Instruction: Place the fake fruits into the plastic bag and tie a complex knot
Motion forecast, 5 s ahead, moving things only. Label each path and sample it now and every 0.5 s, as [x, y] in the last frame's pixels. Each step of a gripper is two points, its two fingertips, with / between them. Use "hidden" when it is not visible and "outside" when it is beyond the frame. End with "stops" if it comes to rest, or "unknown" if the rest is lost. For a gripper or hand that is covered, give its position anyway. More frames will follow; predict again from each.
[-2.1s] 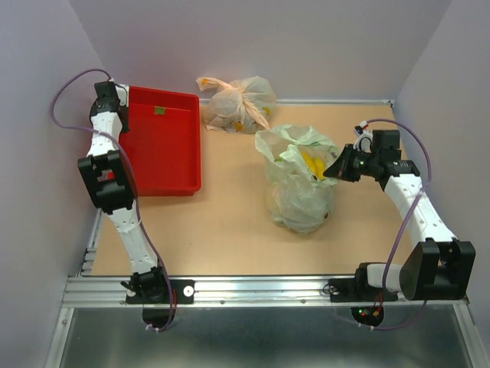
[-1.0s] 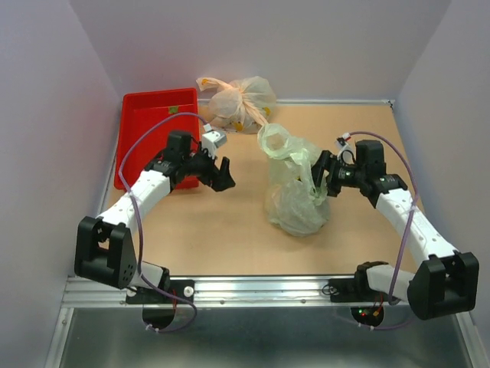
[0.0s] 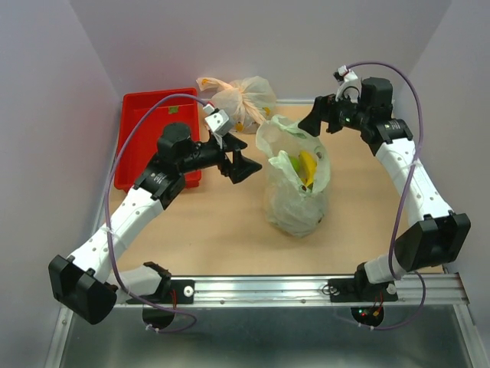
green avocado-print plastic bag: [295, 176] [296, 176] [296, 176] [286, 167] [275, 156] [269, 169] [269, 176] [269, 176] [269, 180] stops
round green fake fruit: [291, 166] [291, 166] [291, 166] [286, 160] [279, 154] hidden hidden hidden hidden hidden hidden
robot's left gripper: [248, 145]/[262, 165] [248, 146]/[262, 167] [267, 154]/[279, 178] [280, 155]/[280, 155] [239, 120]/[239, 120] [205, 120]/[205, 120] [198, 134]/[201, 136] [242, 115]/[253, 150] [284, 124]/[287, 152] [287, 157]/[287, 178] [281, 149]/[282, 178]
robot's right gripper: [298, 124]/[317, 117] [282, 130]/[295, 112] [284, 128]/[293, 117] [292, 120]/[292, 120] [323, 96]/[323, 96] [345, 117]/[345, 117] [340, 131]/[340, 131] [332, 135]/[332, 135] [337, 144]/[337, 144] stops

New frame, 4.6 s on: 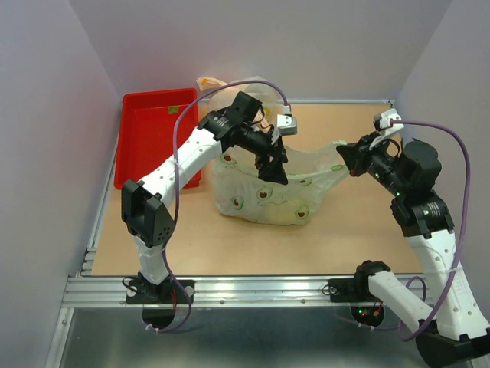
robot's left gripper: [288, 162]/[288, 183] [278, 139]/[280, 172] [291, 133]/[293, 162] [291, 154]/[292, 177] [289, 171]/[288, 192] [290, 167]/[289, 186] [282, 168]/[284, 189] [281, 137]/[284, 167] [287, 152]/[286, 182] [285, 151]/[287, 177] [273, 170]/[273, 170]
robot's right gripper: [338, 145]/[338, 145] [338, 145]/[338, 145] [342, 159]/[342, 159] [341, 157]/[341, 157] [340, 152]/[340, 152] [339, 159]/[339, 159] [339, 153]/[339, 153] [335, 155]/[335, 155] [332, 156]/[332, 156] [335, 156]/[335, 156] [318, 161]/[327, 155]

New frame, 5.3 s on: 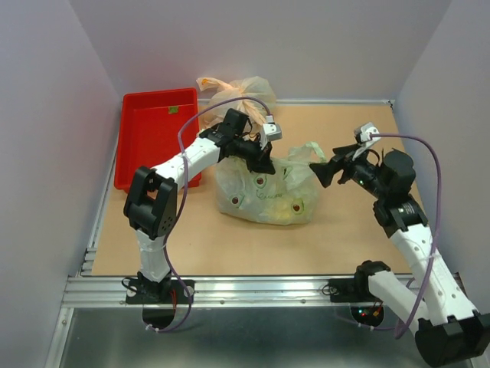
robot's left gripper: [276, 172]/[276, 172] [278, 176]/[278, 176] [280, 179]/[280, 179] [281, 183]/[281, 183] [276, 164]/[278, 168] [276, 169]/[276, 169] [280, 174]/[280, 174] [285, 179]/[285, 179] [273, 164]/[276, 167] [276, 151]/[284, 171] [283, 179]/[283, 180]
robot's right gripper: [310, 163]/[331, 149] [306, 191]/[323, 172] [291, 183]/[304, 163] [290, 172]/[291, 169] [294, 166]/[294, 166] [294, 176]/[296, 175] [292, 193]/[300, 175] [284, 179]/[292, 162] [292, 163]/[292, 163] [295, 170]/[295, 170] [298, 169]/[298, 169]

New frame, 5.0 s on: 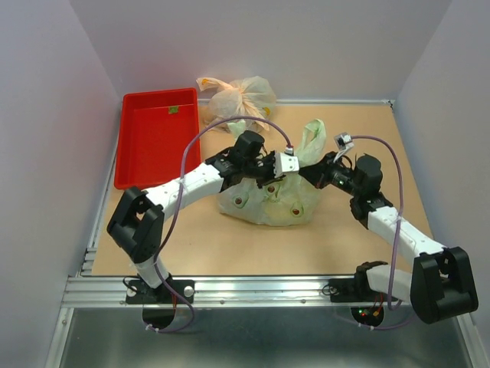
green avocado-print plastic bag: [270, 183] [270, 186] [269, 187] [268, 187] [267, 188] [266, 189] [266, 191] stops
robot's left gripper: [282, 177]/[283, 179] [283, 189]/[283, 189] [284, 191]/[284, 191] [276, 177]/[280, 191] [247, 126]/[263, 145] [244, 155]/[258, 171] [263, 162]/[272, 173] [272, 170]/[272, 171] [255, 184]/[255, 185] [257, 173]/[261, 192] [250, 162]/[253, 183]
robot's right gripper: [297, 169]/[297, 169] [290, 171]/[300, 170] [285, 177]/[289, 177] [285, 169]/[285, 169] [286, 174]/[286, 174] [280, 179]/[280, 179] [276, 182]/[276, 182] stops

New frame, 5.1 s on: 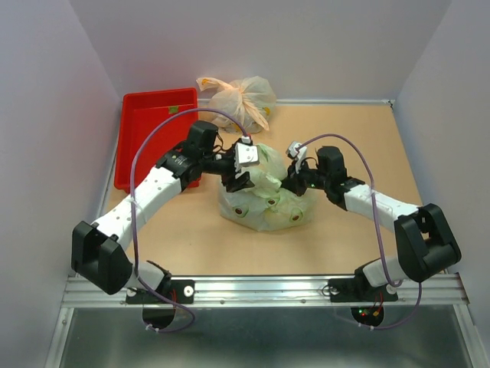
robot's left gripper: [253, 165]/[255, 185] [270, 168]/[268, 190] [268, 176]/[262, 199] [271, 172]/[264, 198] [264, 187]/[264, 187] [265, 172]/[265, 172] [269, 172]/[269, 172] [275, 177]/[275, 177] [277, 174]/[277, 174] [281, 179]/[281, 179] [271, 168]/[275, 179]
robot's right gripper: [278, 184]/[278, 184] [275, 185]/[275, 185] [275, 186]/[275, 186] [274, 187]/[274, 187] [274, 187]/[274, 187] [274, 185]/[274, 183] [270, 188]/[276, 174] [269, 190]/[273, 179] [267, 193]/[271, 180] [266, 190]/[268, 183] [267, 187]/[267, 187]

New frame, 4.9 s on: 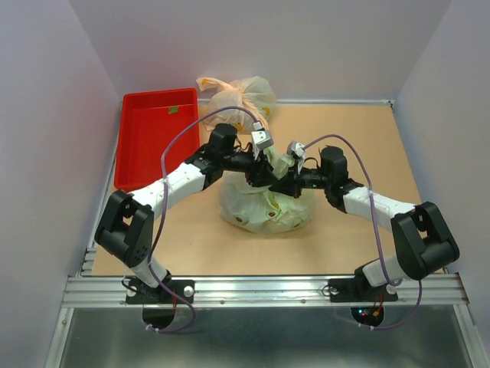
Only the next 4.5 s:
green avocado-print plastic bag: [266, 195] [266, 195] [267, 195] [268, 196] [269, 196] [266, 197] [269, 199] [273, 200] [277, 199] [281, 199]
robot's left gripper: [276, 172]/[279, 181] [250, 125]/[261, 143] [258, 136]/[270, 142] [261, 147]/[271, 150] [264, 153]/[264, 153] [262, 173]/[262, 173] [269, 201]/[269, 201] [275, 197]/[275, 197] [284, 189]/[284, 189] [283, 184]/[283, 184]
robot's right gripper: [268, 187]/[268, 187] [267, 188]/[267, 188] [268, 189]/[268, 189] [268, 190]/[268, 190] [269, 189]/[269, 189] [265, 184]/[265, 184] [265, 189]/[265, 189] [273, 189]/[273, 189] [281, 183]/[282, 184] [296, 174]/[306, 172]

